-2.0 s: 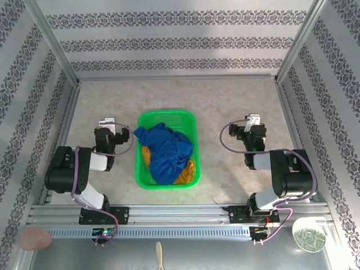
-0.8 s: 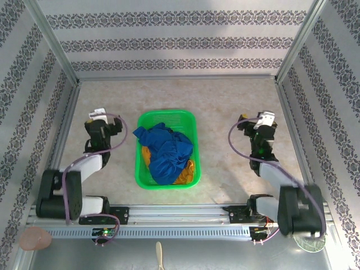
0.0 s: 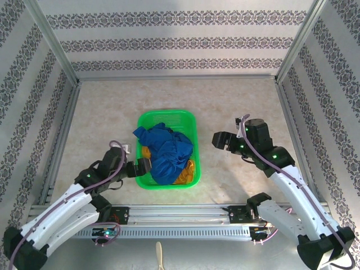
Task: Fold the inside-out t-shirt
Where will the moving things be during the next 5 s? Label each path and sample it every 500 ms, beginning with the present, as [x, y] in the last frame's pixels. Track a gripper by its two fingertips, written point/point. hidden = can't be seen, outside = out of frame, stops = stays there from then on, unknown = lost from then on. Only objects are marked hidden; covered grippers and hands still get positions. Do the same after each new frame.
green plastic basket: [168, 149] [200, 131] [232, 116] [243, 111] [254, 106] [260, 104] [265, 103] [268, 102] stops
blue t-shirt: [166, 152] [198, 134] [232, 119] [242, 114] [252, 110] [258, 107] [263, 106] [265, 105] [265, 102] [260, 89] [215, 105]
orange garment: [166, 163] [200, 143] [232, 127] [242, 121] [252, 116] [258, 114] [262, 112] stops
robot's left gripper: [131, 166]/[148, 164] [179, 147]/[197, 146] [175, 129]/[192, 127] [142, 139]/[158, 132] [142, 144]/[157, 137] [144, 145]/[159, 138] [147, 143]/[161, 135] [148, 144]/[163, 137] [151, 143]/[166, 137] [151, 146]/[166, 141] [150, 133]/[165, 129]
robot's right gripper: [214, 137]/[229, 141] [241, 114]/[257, 122] [220, 120]/[235, 125] [186, 124]/[202, 126] [211, 102]/[226, 107] [218, 102]/[232, 106] [220, 115]/[235, 120] [238, 99]/[254, 107] [259, 103]/[272, 112] [261, 76]/[261, 77] [225, 59]/[226, 59]

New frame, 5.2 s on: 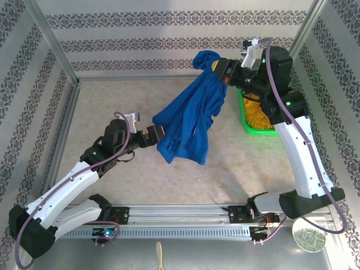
blue t-shirt: [192, 114] [196, 115] [199, 118] [200, 121] [183, 117] [157, 128] [159, 131] [161, 132] [165, 135] [176, 141] [178, 140]
robot's left gripper: [147, 133]/[163, 130] [146, 135]/[161, 133] [156, 152]/[171, 149] [168, 136]/[183, 133] [159, 106]/[159, 106] [161, 122]/[161, 122] [161, 115]/[161, 115] [159, 113]/[159, 112] [146, 121]/[159, 114] [138, 158]/[151, 152] [139, 168]/[149, 164]
robot's right gripper: [214, 65]/[215, 65] [202, 80]/[202, 80] [207, 81]/[207, 81] [204, 87]/[204, 87] [206, 78]/[209, 82] [197, 128]/[208, 131] [173, 155]/[187, 155] [171, 146]/[171, 146] [200, 141]/[201, 141] [211, 153]/[212, 153] [212, 154]/[213, 154]

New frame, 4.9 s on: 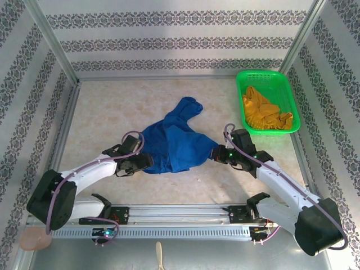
blue t-shirt: [176, 141] [184, 134] [179, 129] [174, 124] [173, 122] [186, 132] [185, 131] [184, 129] [183, 128] [180, 130] [177, 132]
robot's left gripper: [138, 167]/[150, 164] [138, 110]/[138, 110] [97, 53]/[97, 53] [88, 40]/[88, 40] [103, 79]/[115, 67] [172, 134]/[187, 138] [191, 128]/[205, 132] [196, 122]/[196, 122] [162, 108]/[162, 108] [143, 128]/[143, 128] [140, 143]/[140, 143]
robot's right gripper: [212, 154]/[212, 154] [220, 114]/[220, 114] [245, 66]/[245, 66] [240, 80]/[240, 80] [216, 90]/[216, 90] [197, 94]/[198, 94] [195, 95]/[195, 95] [195, 96]/[196, 96] [206, 89]/[214, 95] [212, 143]/[225, 148] [210, 145]/[222, 148]

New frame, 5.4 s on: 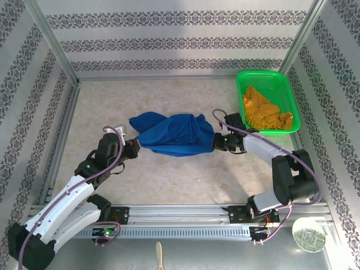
blue t-shirt: [175, 134] [174, 94] [173, 53] [179, 82] [179, 80] [180, 75] [177, 121] [177, 127] [177, 127] [177, 127] [180, 128]
robot's left gripper: [138, 143]/[138, 143] [108, 43]/[108, 43] outside [114, 22]/[114, 22] [116, 18]/[116, 18] [134, 87]/[134, 87] [132, 157]/[132, 157] [124, 166]/[133, 158] [126, 168]/[138, 159] [129, 168]/[142, 159] [131, 161]/[144, 153]
robot's right gripper: [214, 145]/[214, 145] [240, 43]/[240, 43] [277, 26]/[277, 26] [245, 19]/[245, 20] [242, 2]/[242, 3] [232, 107]/[232, 107] [224, 166]/[224, 166] [229, 163]/[237, 168] [193, 160]/[205, 157] [195, 153]/[195, 153] [219, 149]/[220, 149]

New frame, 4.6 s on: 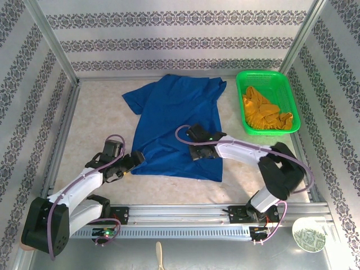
blue t-shirt: [177, 127] [181, 128] [185, 132] [185, 132] [185, 132] [185, 132] [184, 131] [177, 129] stops
robot's left gripper: [129, 167]/[142, 159] [131, 161]/[145, 153] [141, 168]/[152, 164] [139, 161]/[148, 158] [130, 105]/[141, 98] [130, 110]/[139, 105] [125, 93]/[125, 93] [107, 96]/[120, 88] [134, 133]/[151, 130] [138, 163]/[154, 158] [145, 158]/[145, 158]
robot's right gripper: [196, 151]/[197, 151] [226, 156]/[226, 156] [230, 171]/[230, 171] [231, 170]/[231, 170] [231, 171]/[231, 171] [231, 171]/[231, 171] [231, 171]/[232, 171] [229, 170]/[229, 171] [225, 164]/[225, 164] stops

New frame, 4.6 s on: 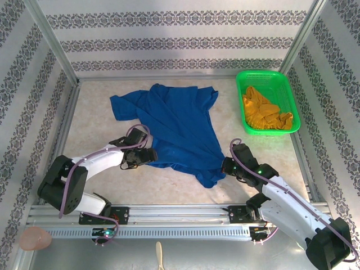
blue t-shirt: [175, 129] [175, 129] [175, 129] [175, 129] [174, 130] [171, 132] [170, 133] [169, 135] [169, 135] [169, 135] [172, 133]
robot's left gripper: [139, 163]/[154, 159] [139, 157]/[139, 157] [131, 176]/[142, 170] [142, 166]/[156, 162] [150, 160]/[150, 160] [131, 180]/[131, 180] [128, 172]/[139, 168] [175, 170]/[188, 180] [170, 166]/[180, 174] [177, 161]/[178, 161] [182, 153]/[182, 153]
robot's right gripper: [224, 164]/[225, 164] [222, 162]/[222, 163] [220, 164]/[220, 164] [219, 164]/[220, 164] [220, 163]/[220, 163] [215, 164]/[215, 164] [213, 164]/[213, 164] [212, 159]/[212, 159] [213, 159]/[213, 159] [211, 157]/[220, 159] [191, 183]/[193, 183]

